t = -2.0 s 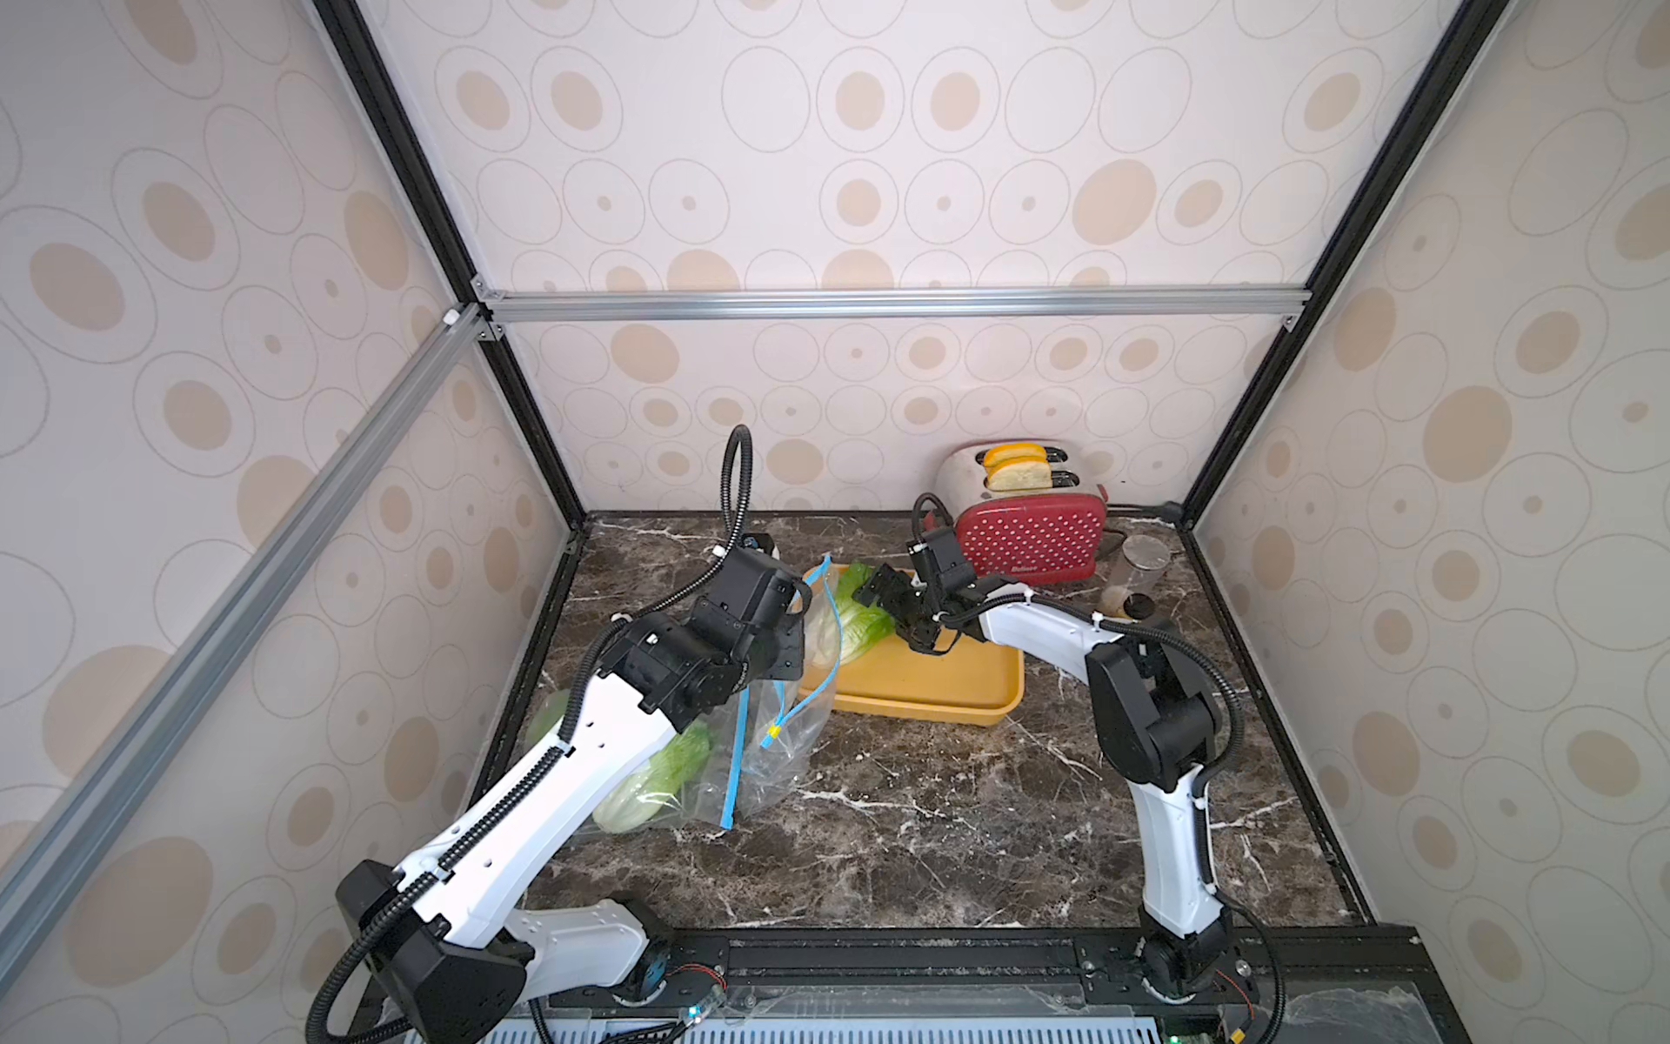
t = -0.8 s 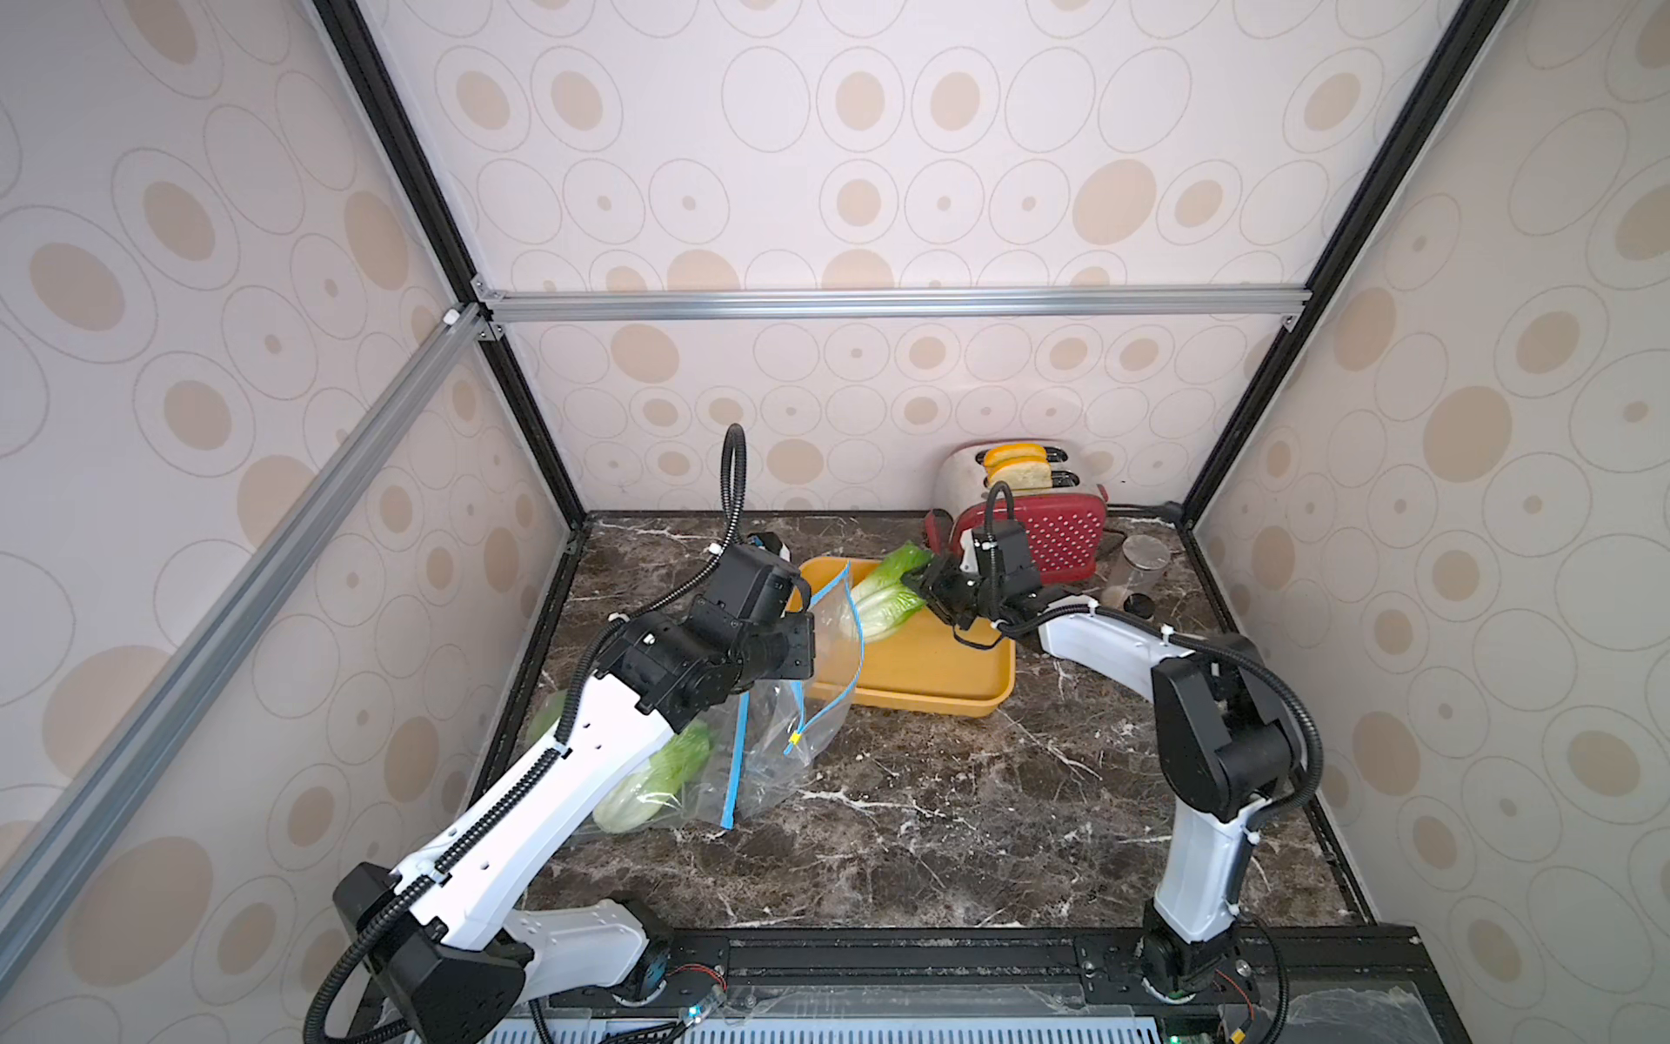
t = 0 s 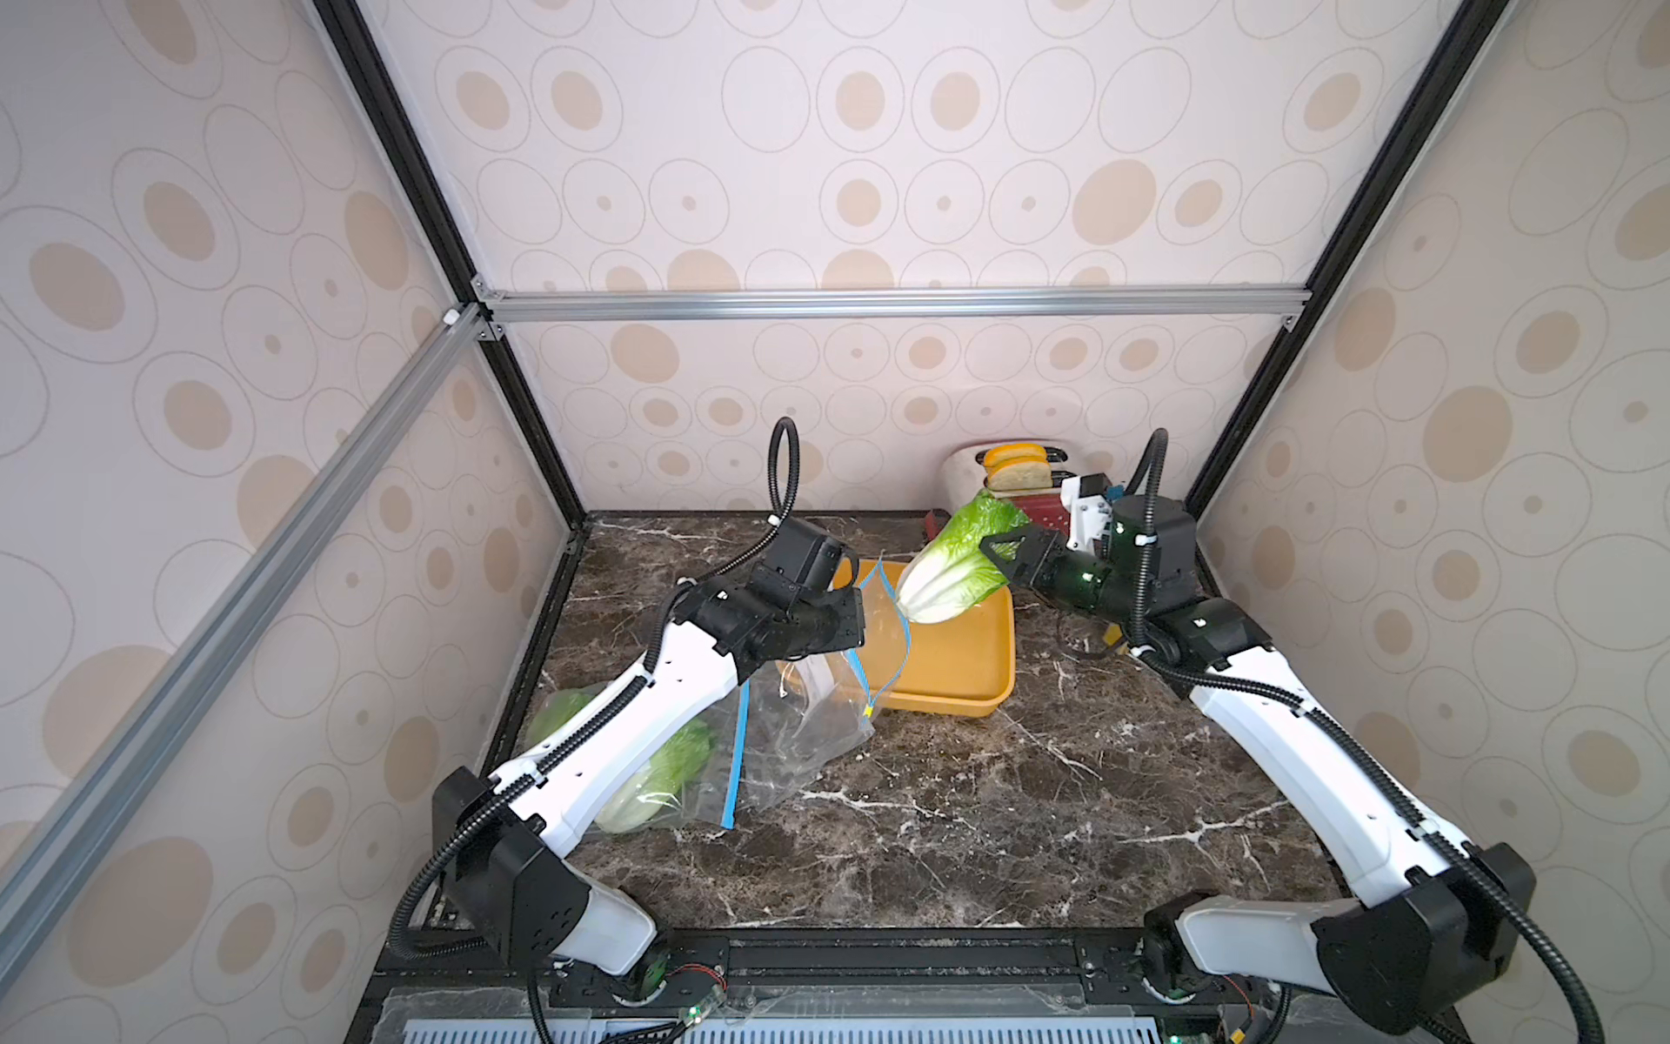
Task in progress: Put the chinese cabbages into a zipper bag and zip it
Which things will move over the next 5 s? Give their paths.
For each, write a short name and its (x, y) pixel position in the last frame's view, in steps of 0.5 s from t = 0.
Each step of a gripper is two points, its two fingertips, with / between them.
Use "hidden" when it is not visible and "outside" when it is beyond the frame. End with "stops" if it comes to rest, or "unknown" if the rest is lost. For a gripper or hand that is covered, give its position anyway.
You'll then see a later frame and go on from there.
chinese cabbage: (958, 556) (932, 568) (916, 573) (916, 556) (895, 572) (870, 585) (886, 563) (899, 567) (908, 570) stops
clear zipper bag with blue strip: (822, 681) (826, 673) (834, 662) (841, 650) (824, 655) (800, 645) (811, 620) (819, 630) (821, 618) (825, 584) (826, 556)
robot's left gripper: (848, 622)/(850, 621) (858, 608)/(860, 608) (872, 577)/(873, 577) (891, 562)/(892, 562) (883, 550)/(884, 550) (871, 528)/(872, 528) (880, 515)/(880, 515) (888, 514)/(888, 514) (899, 510)/(900, 509) (930, 500)/(930, 500) (952, 503)/(953, 503)
robot's right gripper: (982, 542)/(998, 556) (934, 549)/(954, 557) (918, 563)/(942, 564) (925, 543)/(949, 548) (890, 564)/(912, 570) (875, 573)/(899, 583) (919, 550)/(947, 564) (956, 532)/(992, 558) (994, 517)/(1020, 562) (958, 530)/(973, 570) (957, 539)/(959, 560)

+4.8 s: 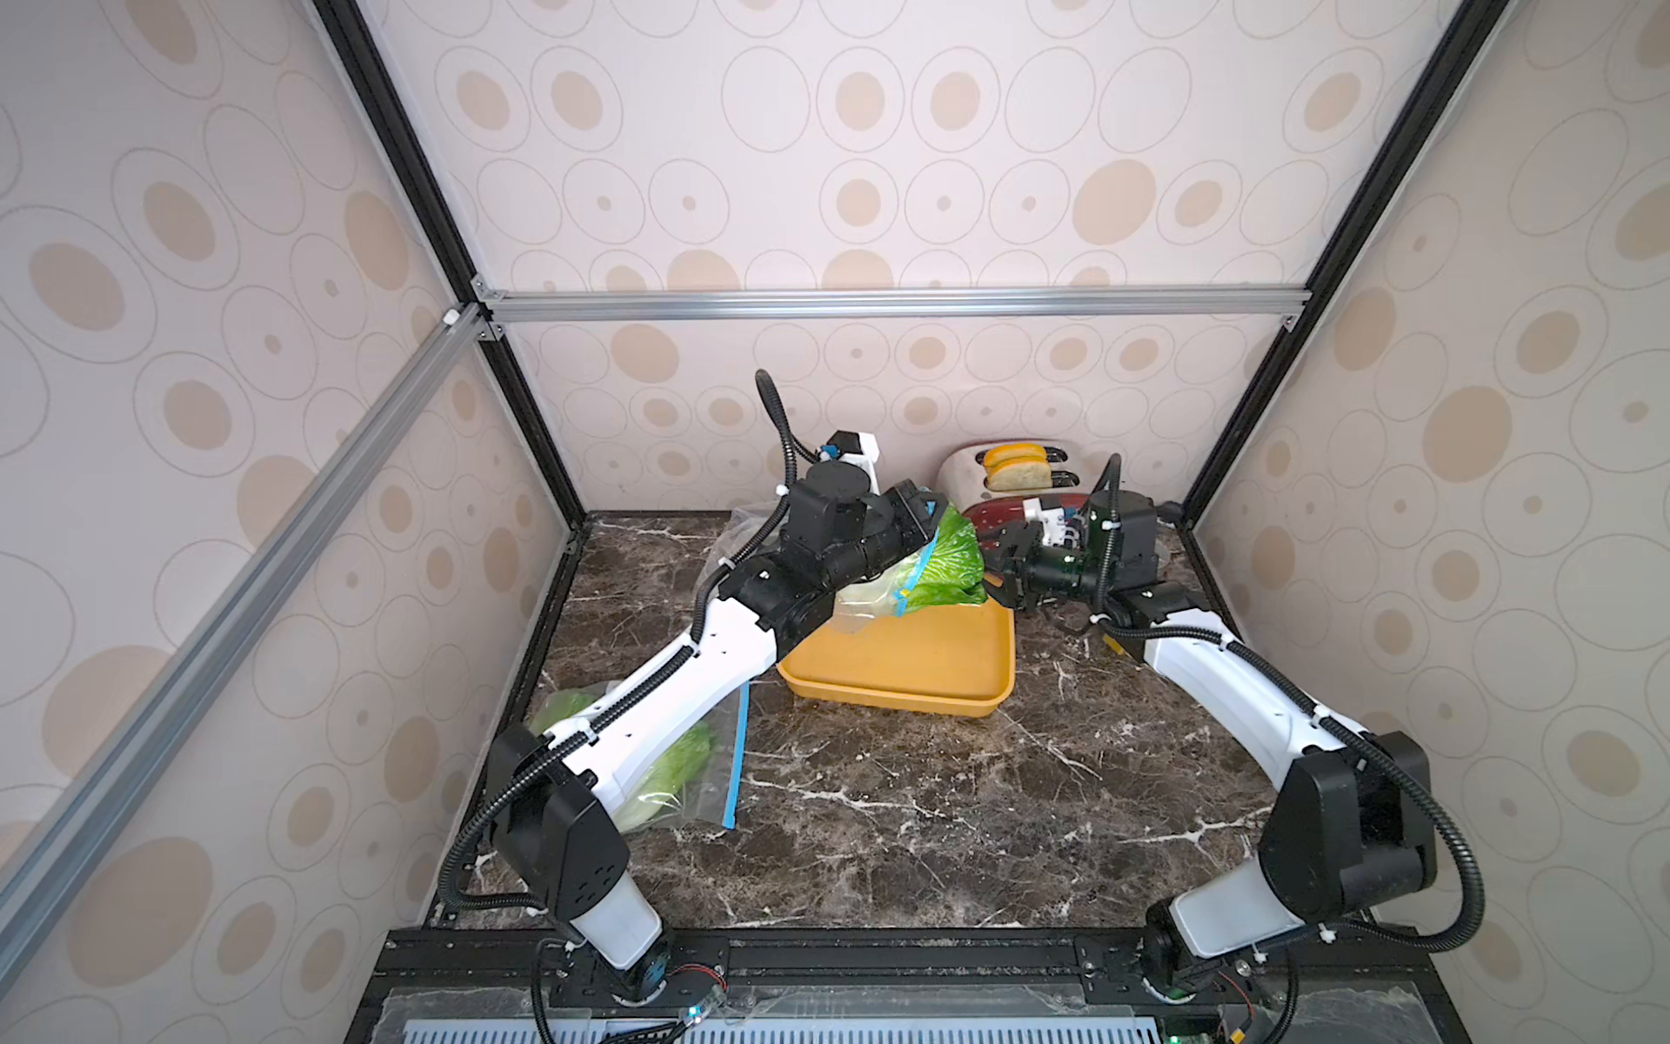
chinese cabbage: (916, 572) (916, 566) (926, 551) (911, 561) (918, 572) (921, 600) (908, 598) (905, 607) (903, 616) (908, 626) (934, 624)
clear zipper bag with blue strip: (827, 564) (825, 545) (840, 496) (832, 514) (853, 548) (866, 566) (870, 560) (888, 580) (905, 600) (921, 606) (945, 611)
robot's left gripper: (946, 502)/(947, 501) (960, 506)/(960, 505) (991, 497)/(991, 497) (985, 491)/(986, 491) (980, 520)/(981, 520) (996, 517)/(996, 517) (1010, 505)/(1011, 505) (949, 501)/(949, 501) stops
robot's right gripper: (954, 543)/(960, 568) (948, 528)/(949, 548) (938, 536)/(940, 555) (912, 547)/(915, 567) (942, 517)/(941, 540) (928, 554)/(932, 578) (920, 545)/(928, 572) (967, 540)/(980, 576) (990, 569)/(1015, 600) (985, 560)/(1006, 579) (983, 569)/(1003, 578)

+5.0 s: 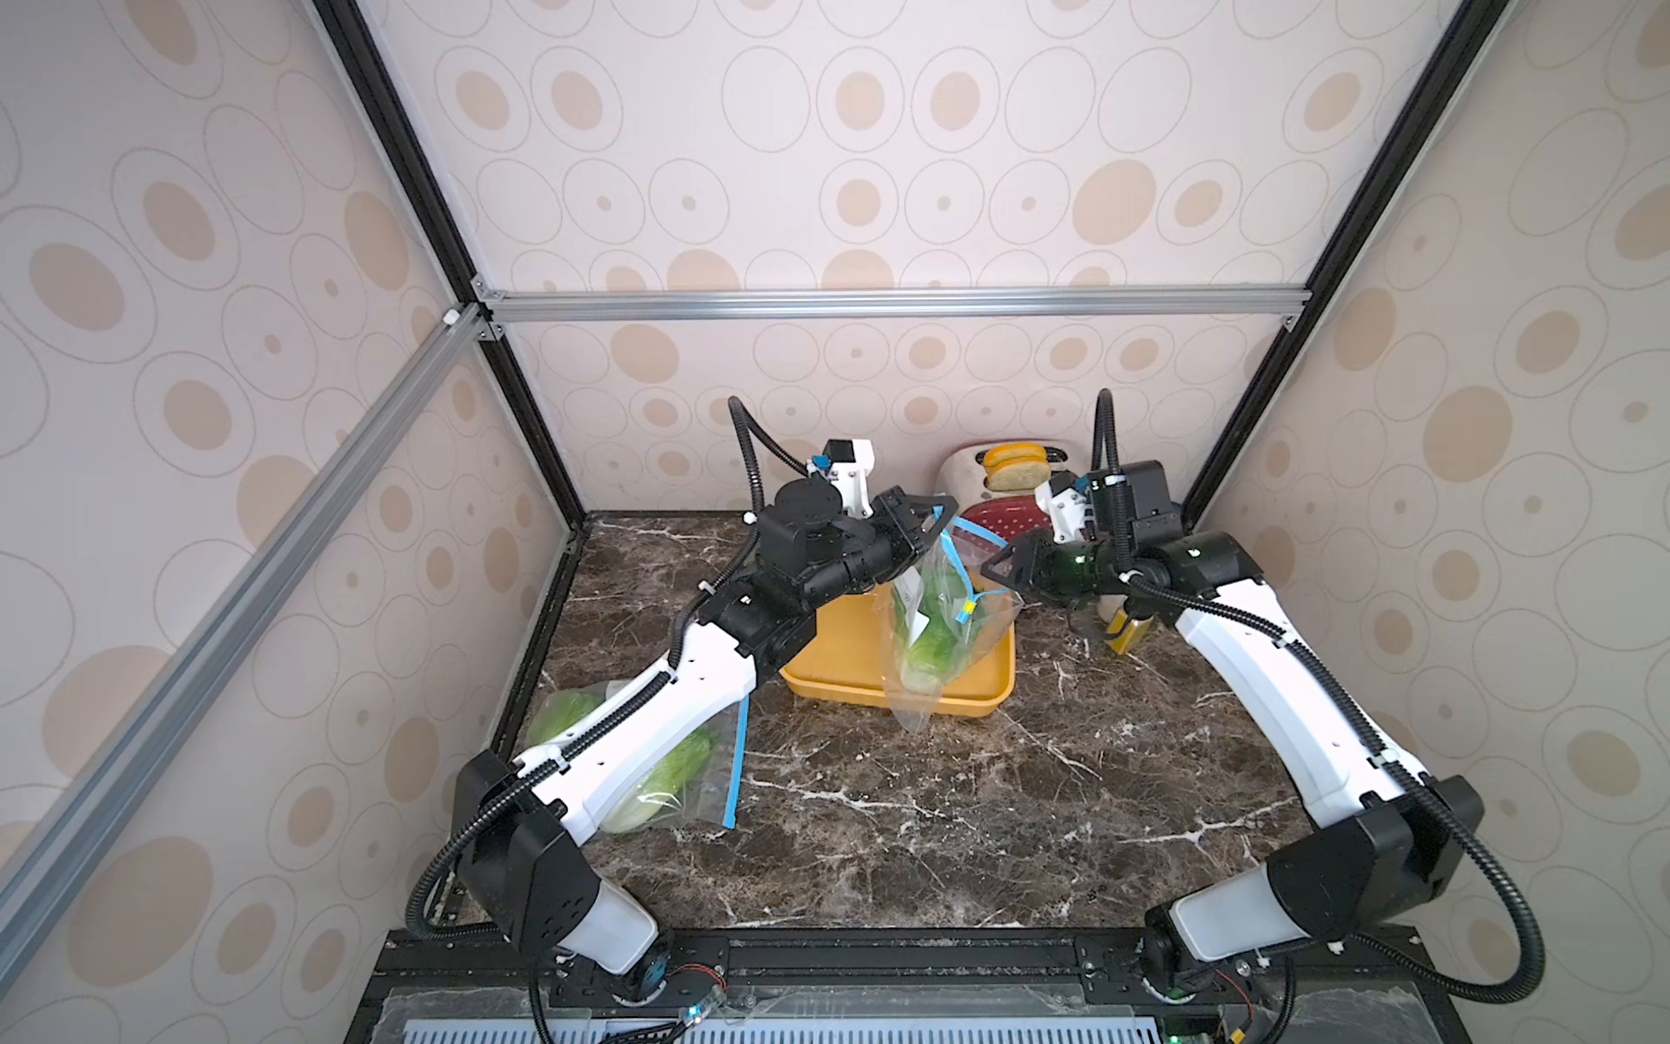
chinese cabbage: (934, 624) (942, 616) (1030, 687) (1038, 723) (1012, 714) (1004, 706) (998, 707) (997, 705) (995, 707) (963, 720) (904, 727)
clear zipper bag with blue strip: (945, 611) (960, 598) (1037, 655) (1036, 685) (1009, 673) (1002, 663) (998, 663) (997, 663) (997, 665) (979, 677) (929, 691)
robot's left gripper: (955, 505)/(955, 505) (963, 516)/(963, 516) (1050, 541)/(1056, 540) (922, 605)/(957, 618) (939, 674)/(963, 694) (971, 669)/(984, 678) (956, 646)/(970, 654) (935, 630)/(955, 642) (959, 635)/(964, 638) (927, 622)/(931, 626) (893, 645)/(897, 650)
robot's right gripper: (983, 569)/(1004, 578) (1024, 550)/(1026, 550) (1110, 571)/(1112, 572) (1074, 626)/(1076, 627) (1039, 600)/(1039, 602) (1030, 585)/(1031, 588) (1029, 585)/(1030, 588) (1029, 585)/(1030, 588) (1025, 583)/(1026, 587) (1011, 553)/(1037, 574) (999, 608)/(1051, 612)

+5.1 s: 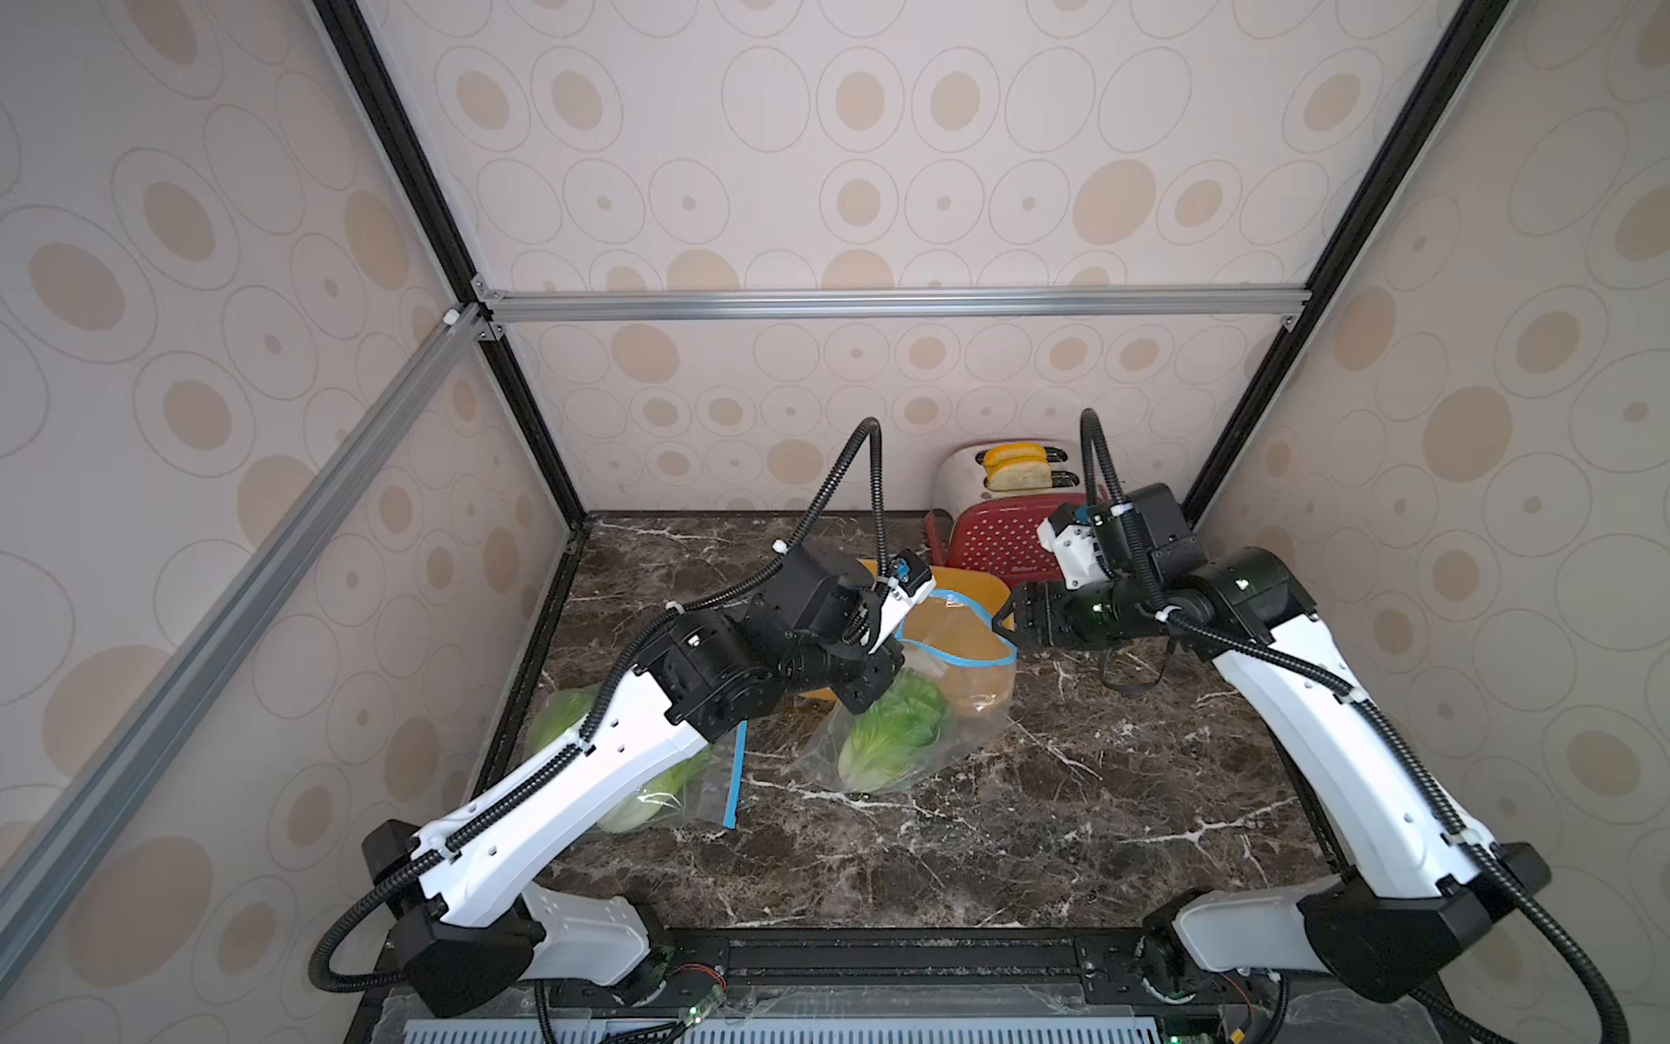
chinese cabbage: (892, 728) (892, 728) (892, 728) (893, 729) (895, 731) (895, 733) (928, 726) (937, 728) (925, 737) (916, 745) (914, 750)
robot's left gripper: (892, 643)/(896, 648) (890, 639)/(894, 643) (883, 633)/(887, 638) (875, 634)/(879, 638) (876, 634)/(880, 639) (873, 633)/(878, 637) (856, 635)/(876, 654) (854, 654)/(880, 682) (894, 655)/(895, 656) (897, 662)/(897, 663) (898, 674)/(899, 675)
robot's right gripper: (995, 625)/(1047, 627) (973, 636)/(1010, 639) (1001, 624)/(1008, 625) (1000, 607)/(1030, 606) (959, 643)/(1004, 636) (986, 627)/(988, 627) (1023, 599)/(1025, 599) (1029, 603)/(1031, 603) (1029, 597)/(1039, 597) (966, 599)/(980, 575) (906, 638)/(908, 610)

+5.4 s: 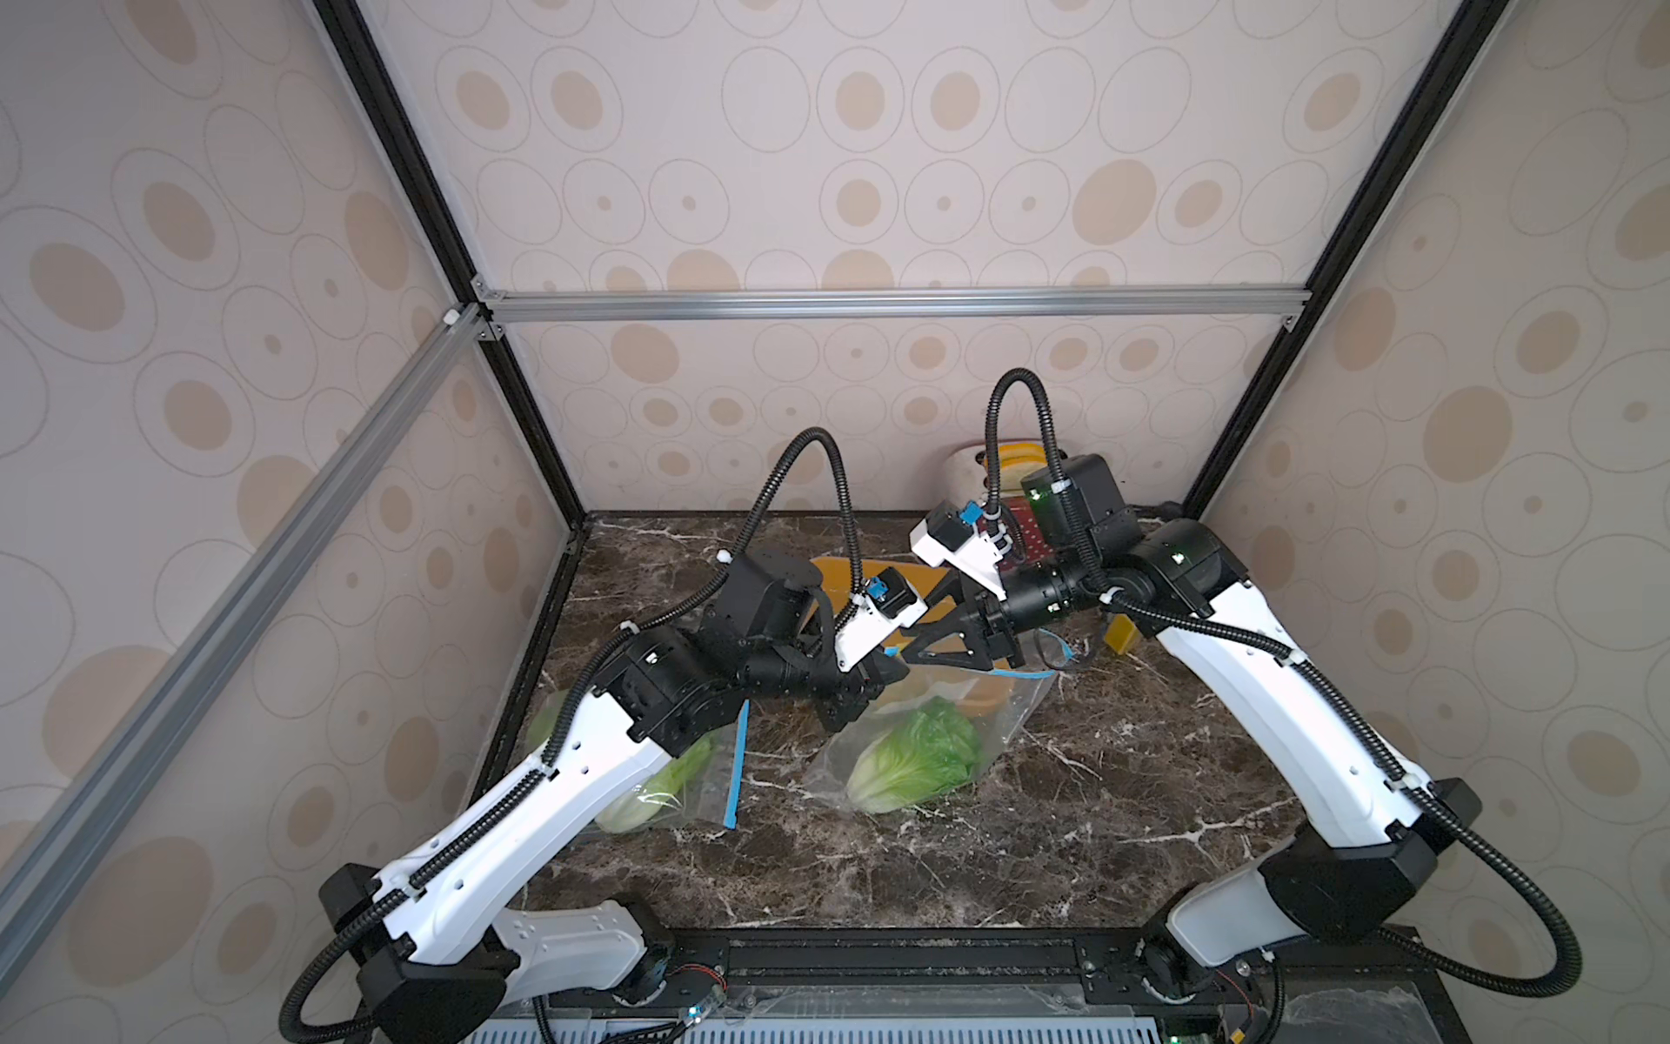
chinese cabbage: (913, 754) (911, 756) (911, 757) (895, 753) (873, 741) (860, 731) (877, 750) (920, 765) (969, 769) (993, 778) (1002, 778)
clear zipper bag with blue strip: (929, 728) (933, 728) (933, 728) (914, 721) (884, 705) (867, 691) (888, 706) (942, 715) (1009, 715) (1049, 727) (1065, 733)
robot's left gripper: (904, 671)/(904, 671) (903, 672)/(903, 673) (900, 670)/(901, 670) (882, 654)/(882, 655) (818, 628)/(819, 629) (779, 614)/(780, 615) (791, 627)/(792, 627) (873, 634)/(874, 634) (906, 620)/(934, 629) (790, 580)/(862, 592) (577, 628)/(653, 603)
robot's right gripper: (903, 656)/(902, 632) (897, 656)/(896, 644) (896, 657)/(896, 652) (914, 650)/(915, 645) (956, 652)/(957, 647) (1003, 647)/(1005, 643) (1023, 659)/(1025, 656) (1079, 700)/(1084, 700) (1145, 702)/(1151, 705) (1183, 738)/(1196, 747) (1191, 641)/(1272, 681)

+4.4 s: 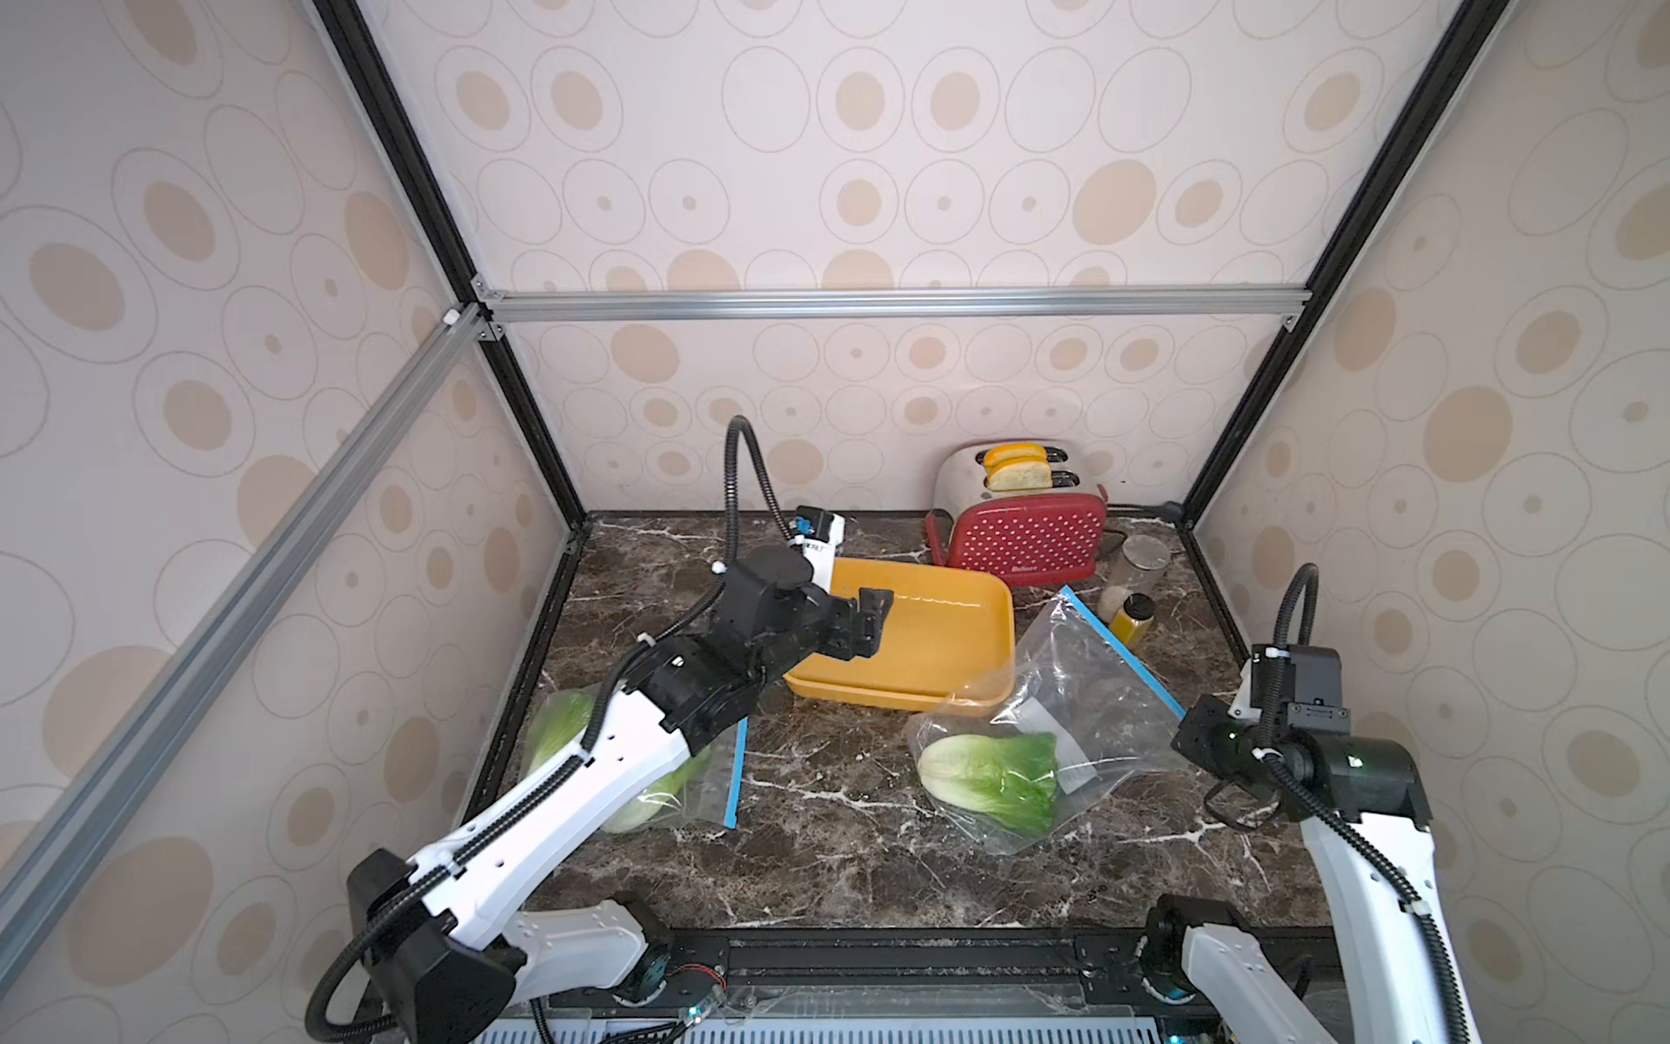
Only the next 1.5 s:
robot's left gripper: (827, 582)/(888, 596) (611, 610)/(690, 591) (600, 674)/(665, 664) (615, 658)/(679, 651)
robot's right gripper: (1189, 736)/(1194, 740) (1191, 661)/(1271, 704) (1146, 672)/(1217, 698) (1112, 651)/(1178, 665)

